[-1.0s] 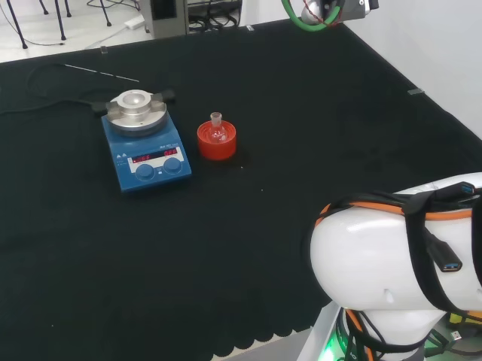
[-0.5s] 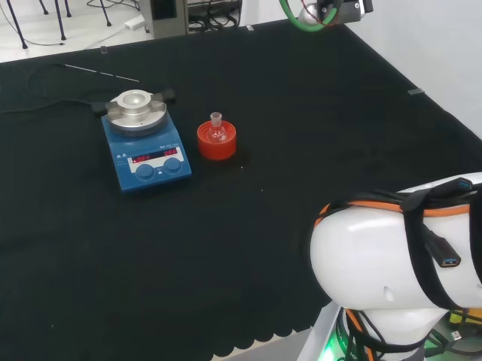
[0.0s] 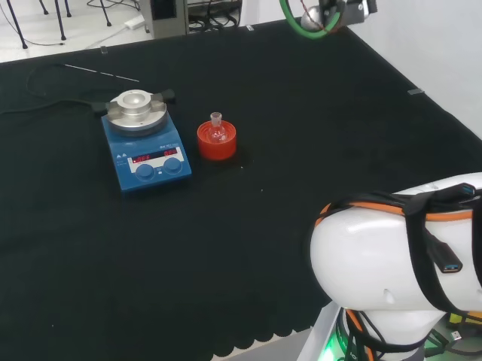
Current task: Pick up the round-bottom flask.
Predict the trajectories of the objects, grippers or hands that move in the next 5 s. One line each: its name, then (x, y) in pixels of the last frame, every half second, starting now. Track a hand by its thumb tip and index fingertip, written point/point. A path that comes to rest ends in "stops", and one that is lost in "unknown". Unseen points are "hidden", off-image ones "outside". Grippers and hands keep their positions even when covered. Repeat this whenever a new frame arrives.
white robot hand: outside (238, 20)/(248, 0) (236, 47)/(246, 21) (233, 72)/(242, 45) (234, 70)/(242, 43) (229, 88)/(237, 62) (229, 96)/(238, 71) (228, 105)/(237, 81) (227, 113)/(235, 91) (224, 120)/(231, 99) (219, 124)/(227, 103)

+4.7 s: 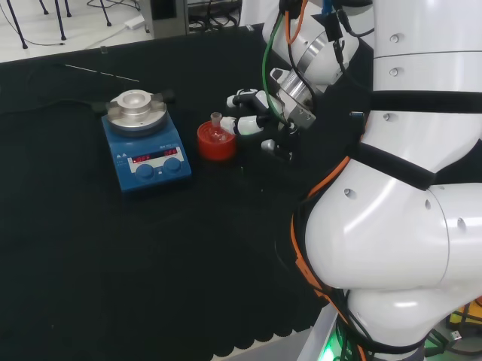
white robot hand: (222, 123)/(230, 102) (217, 124)/(225, 103) (213, 125)/(220, 105) (210, 126)/(217, 107) (210, 126)/(218, 107) (210, 126)/(217, 109) (210, 126)/(216, 111) (209, 126)/(215, 113) (209, 126)/(214, 114) stops

